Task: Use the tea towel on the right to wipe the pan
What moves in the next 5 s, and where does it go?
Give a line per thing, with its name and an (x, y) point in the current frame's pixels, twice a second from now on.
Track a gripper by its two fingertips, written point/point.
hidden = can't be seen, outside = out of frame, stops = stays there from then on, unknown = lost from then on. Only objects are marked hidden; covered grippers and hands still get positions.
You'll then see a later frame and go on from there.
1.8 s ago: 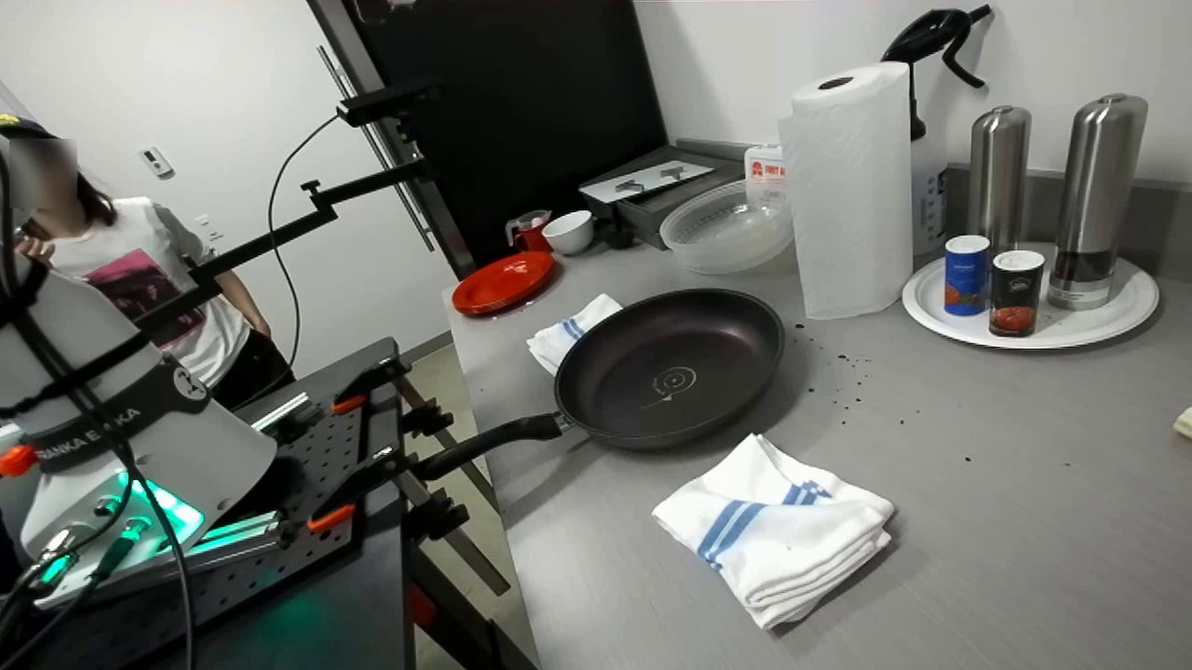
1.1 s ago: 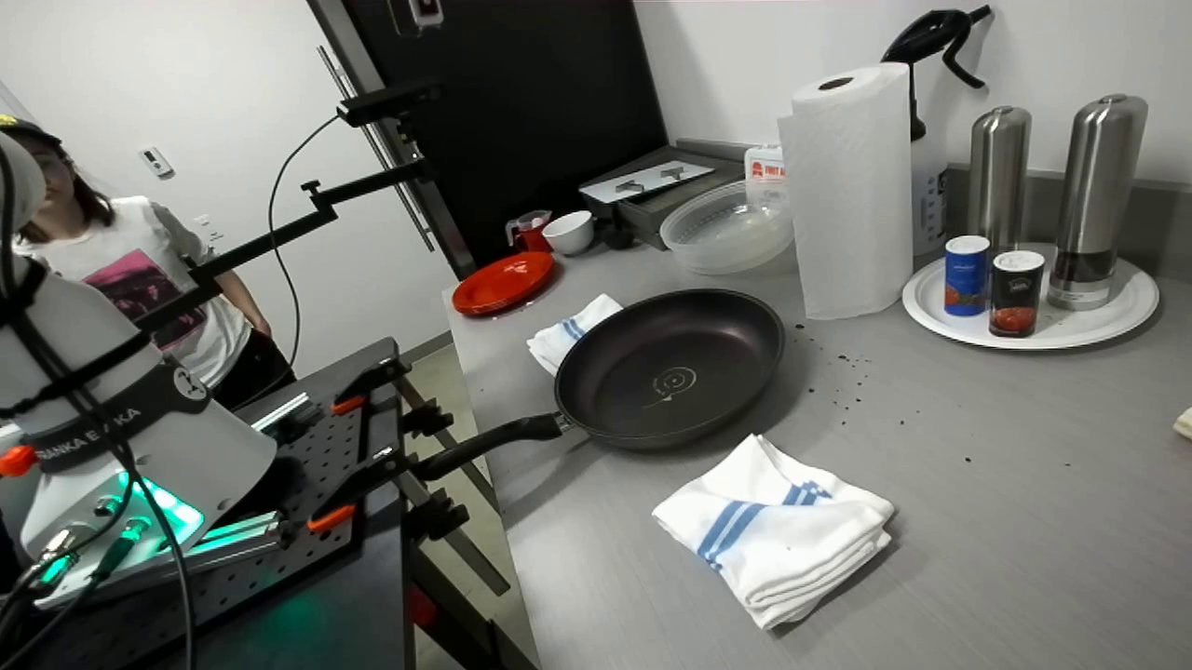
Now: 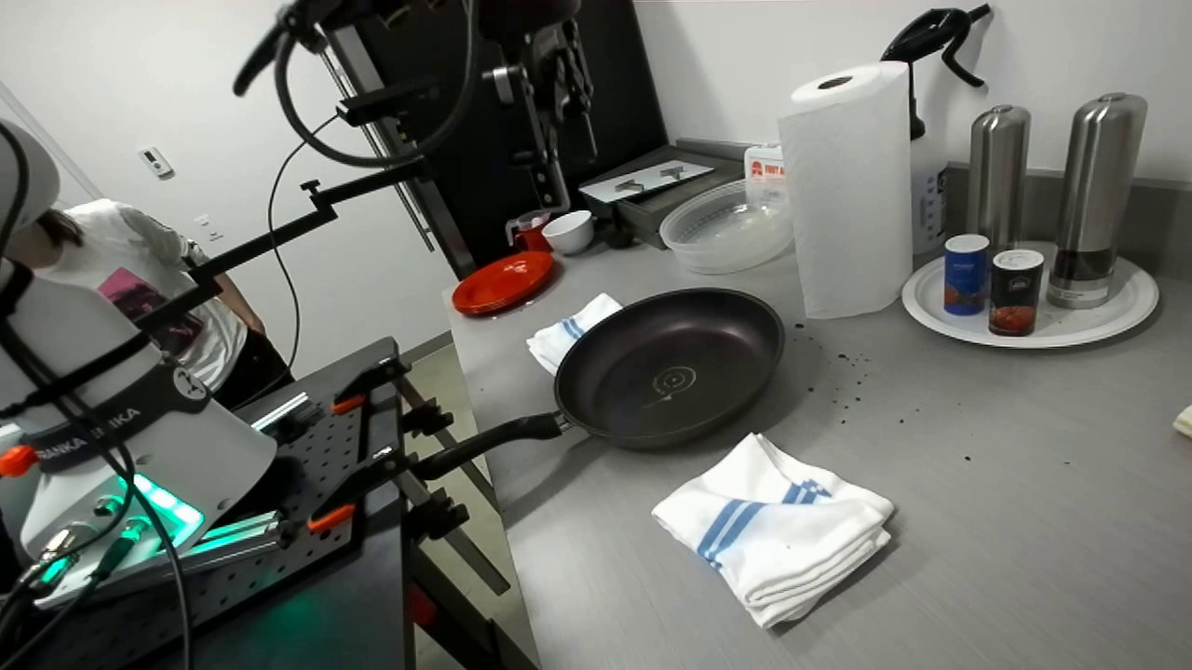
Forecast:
white tea towel with blue stripes: (775, 529) (775, 529) (775, 529) (775, 529) (775, 529) (775, 529) (776, 527) (778, 522) (776, 513) (778, 501) (795, 476)
gripper: (561, 210)/(587, 164) (630, 301)/(662, 242) (658, 391)/(698, 328) (666, 456)/(707, 393) (697, 500)/(737, 437) (729, 548)/(767, 479) (752, 559)/(777, 504) (768, 533)/(775, 518) (769, 529)/(773, 519) (764, 511)/(768, 502) (773, 478)/(776, 470)

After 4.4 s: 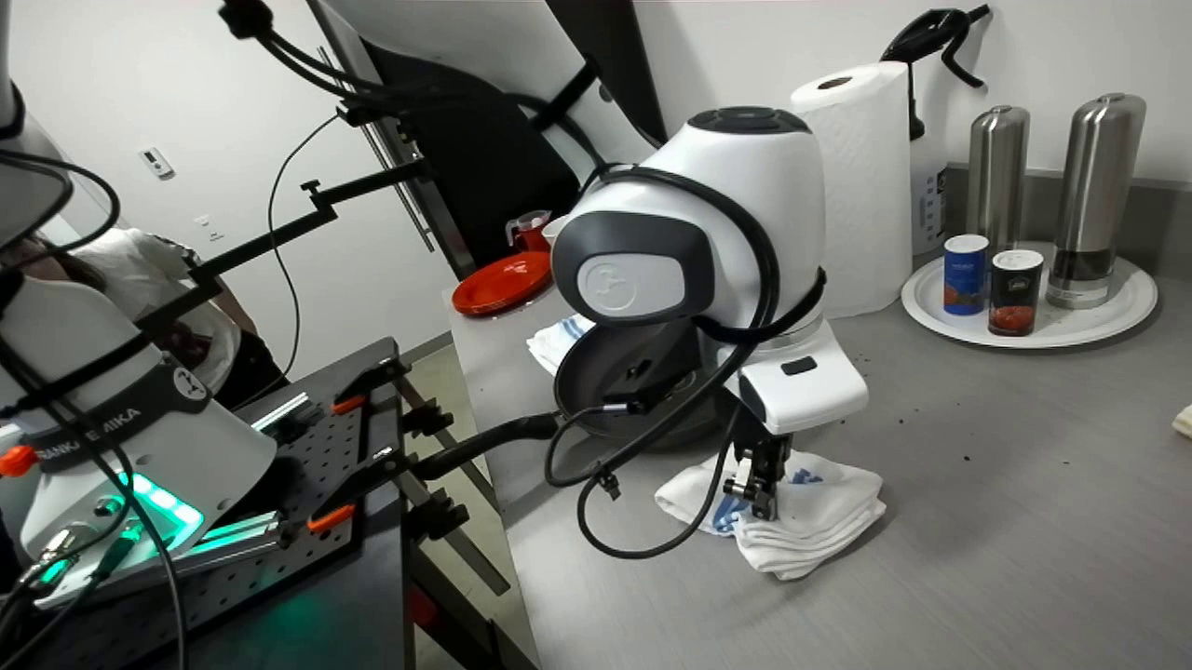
white tea towel with blue stripes: (775, 506) (792, 481) (808, 447) (811, 356) (736, 303) (698, 285) (701, 305) (734, 331) (757, 351) (749, 356) (734, 365)
gripper: (765, 517)/(769, 508) (767, 484)/(770, 476) (803, 450)/(806, 441) (805, 357)/(808, 348) (722, 284)/(724, 278) (679, 283)/(681, 279) (685, 309)/(686, 306) (743, 336)/(742, 332) (765, 360)/(764, 356) (752, 357)/(751, 354) (731, 367)/(731, 364)

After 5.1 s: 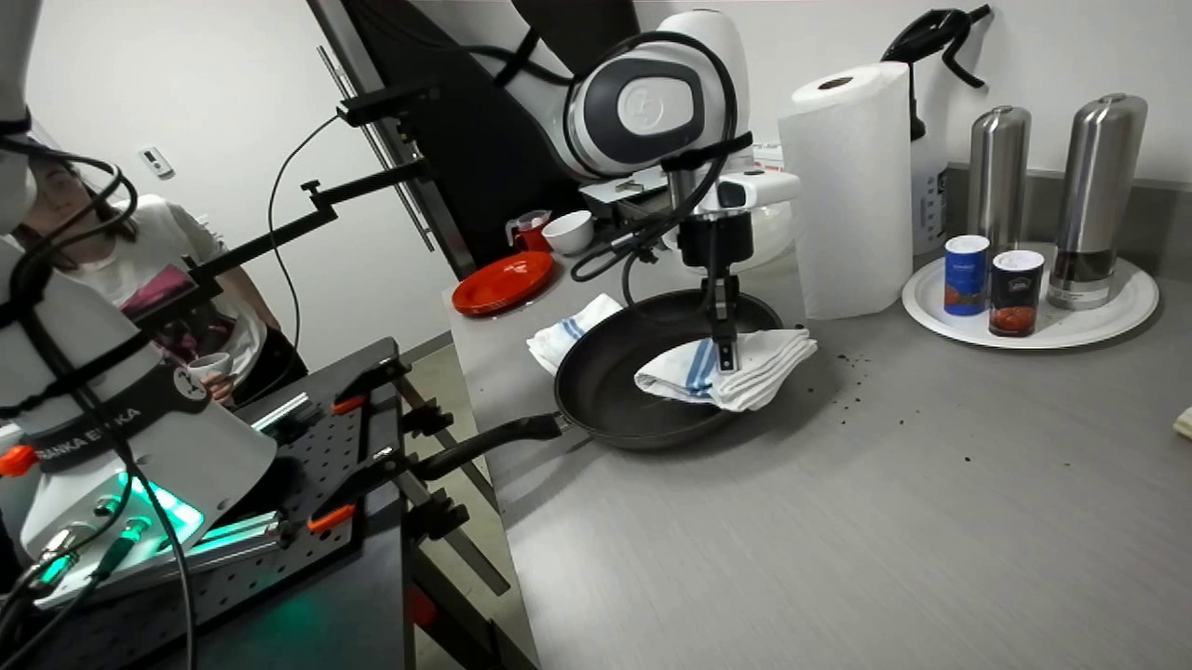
white tea towel with blue stripes: (730, 369) (741, 381) (738, 378) (734, 383) (732, 387) (731, 388) (722, 390) (707, 396) (700, 402) (690, 382) (680, 361)
gripper: (730, 372)/(730, 369) (742, 385)/(742, 381) (741, 382)/(741, 378) (733, 383)/(734, 379) (734, 397)/(735, 393) (734, 397)/(734, 393) (725, 401)/(726, 397) (715, 421)/(716, 417) (711, 426)/(712, 422) (700, 404)/(701, 400) (675, 360)/(676, 356)

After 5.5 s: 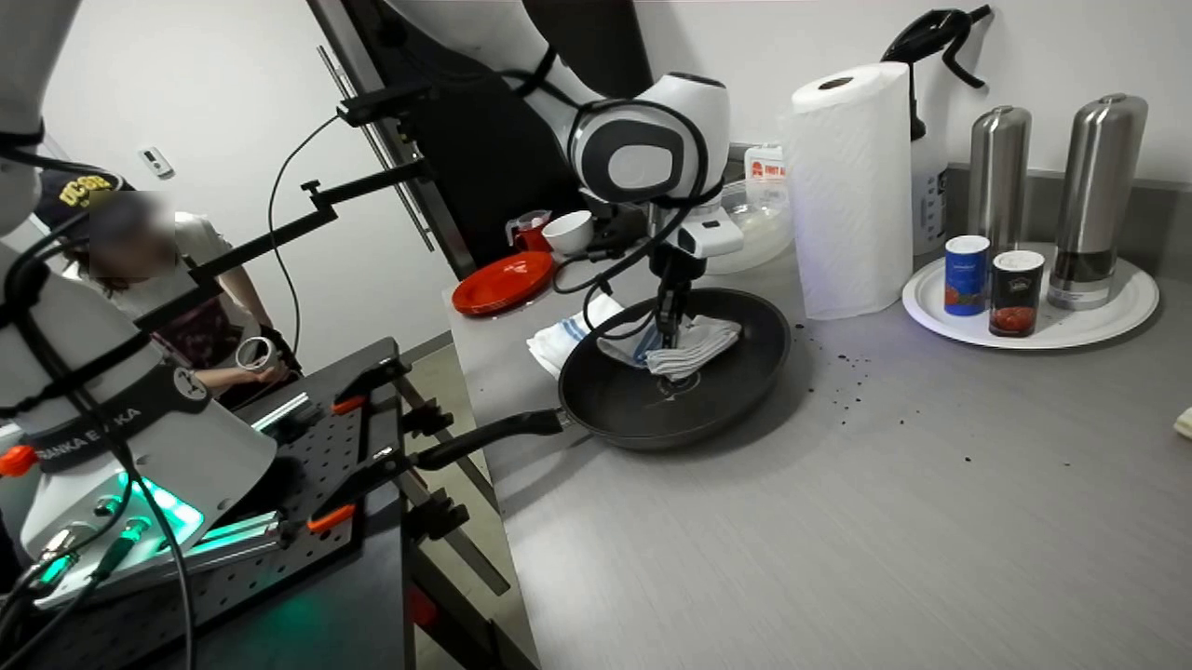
white tea towel with blue stripes: (670, 342) (657, 317) (665, 301) (702, 289) (772, 303) (821, 386) (819, 471) (806, 488) (805, 501) stops
gripper: (669, 352)/(670, 347) (650, 324)/(652, 318) (649, 300)/(652, 295) (697, 297)/(699, 291) (761, 287)/(764, 280) (817, 399)/(821, 390) (799, 468)/(805, 460) (783, 487)/(789, 479) (768, 490)/(788, 466) (743, 488)/(786, 440) (764, 409)/(800, 359)

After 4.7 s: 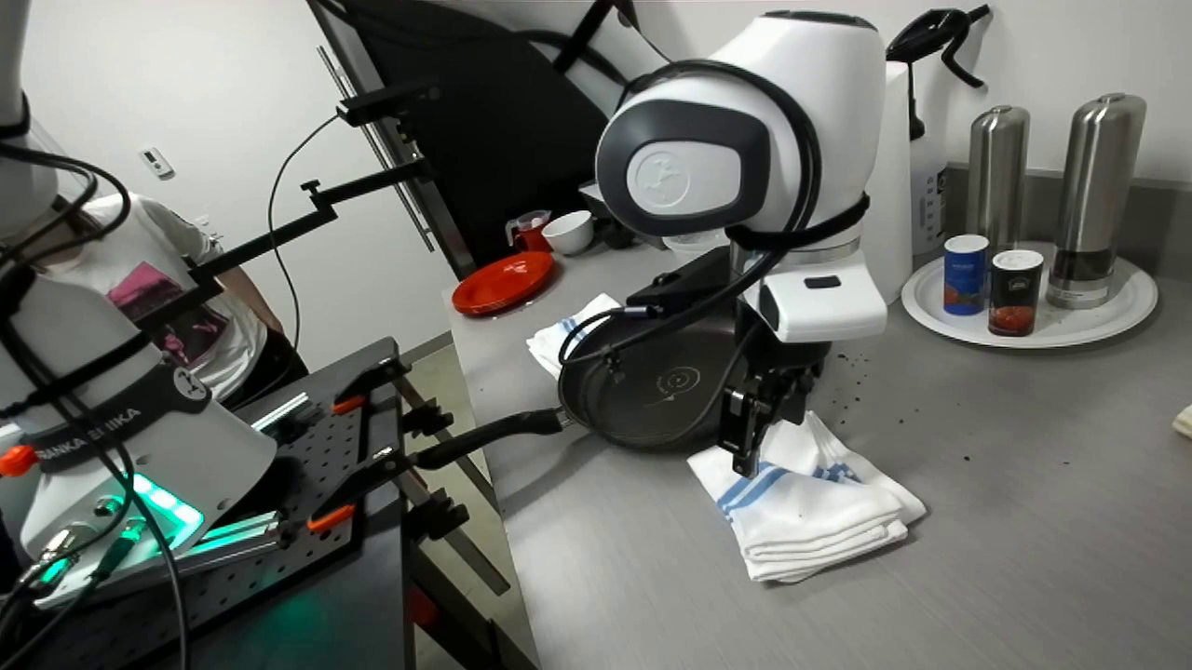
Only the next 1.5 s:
gripper: (748, 475)/(791, 425) (762, 367)/(791, 316) (690, 270)/(698, 230) (598, 243)/(593, 216)

